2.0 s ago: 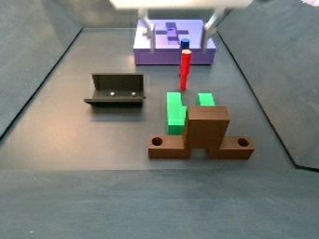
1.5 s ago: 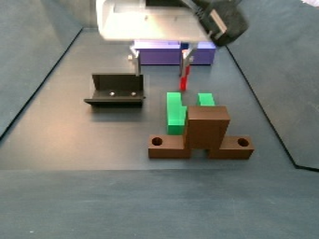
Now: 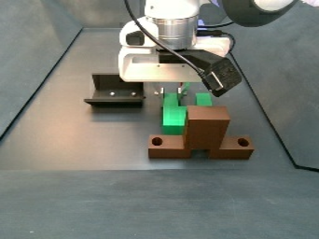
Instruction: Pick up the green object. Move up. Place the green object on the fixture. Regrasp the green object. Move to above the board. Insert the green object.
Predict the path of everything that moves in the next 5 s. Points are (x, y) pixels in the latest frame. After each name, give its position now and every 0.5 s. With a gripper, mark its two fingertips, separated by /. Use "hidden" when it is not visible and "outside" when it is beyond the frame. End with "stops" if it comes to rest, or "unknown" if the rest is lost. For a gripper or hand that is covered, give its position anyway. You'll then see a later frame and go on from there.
green U-shaped block: (189, 114) (191, 112) (191, 112) (190, 111) (193, 98) (169, 79) (145, 62) (123, 46) (117, 45) (116, 55) (115, 70)
gripper: (158, 103)/(180, 104) (163, 102)/(178, 102) (162, 101)/(178, 101) (162, 102)/(178, 102) (163, 85)/(179, 85) (140, 66)/(158, 68) (110, 36)/(130, 39) (97, 20)/(116, 24) (92, 19)/(111, 23) (94, 34)/(111, 35) (90, 50)/(106, 52)

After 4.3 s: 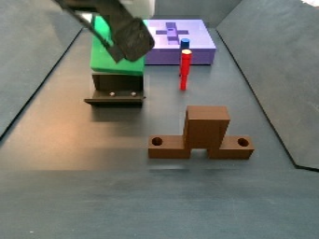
green U-shaped block: (119, 48) (113, 67) (117, 75) (119, 78) stops
gripper: (95, 29)/(112, 31) (90, 44)/(106, 46) (93, 56)/(109, 58) (83, 55)/(119, 59) (82, 48)/(117, 51) (68, 29)/(103, 33) (60, 36)/(97, 41) (64, 44)/(102, 47) (67, 53)/(105, 53) (78, 59)/(115, 59) (75, 69)/(111, 70)

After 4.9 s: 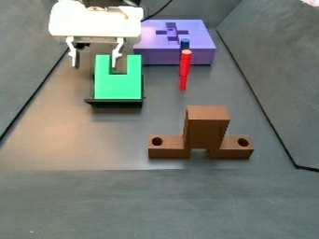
green U-shaped block: (119, 78) (119, 78) (114, 78) (112, 78) (112, 77) (109, 76) (98, 38) (96, 1) hidden hidden hidden
gripper: (75, 67)/(112, 68) (78, 71)/(113, 72) (79, 73)/(114, 74) (90, 73)/(106, 74) (88, 73)/(104, 73) (86, 71)/(102, 71) (72, 34)/(91, 35) outside outside outside outside

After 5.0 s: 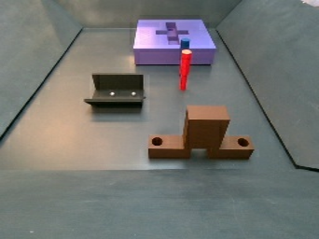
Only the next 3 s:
green U-shaped block: hidden hidden hidden (174, 2) (171, 9) (170, 18) (173, 23)
gripper: outside outside outside outside (150, 1)/(162, 2) (152, 10)/(164, 10) (155, 17)/(167, 18)

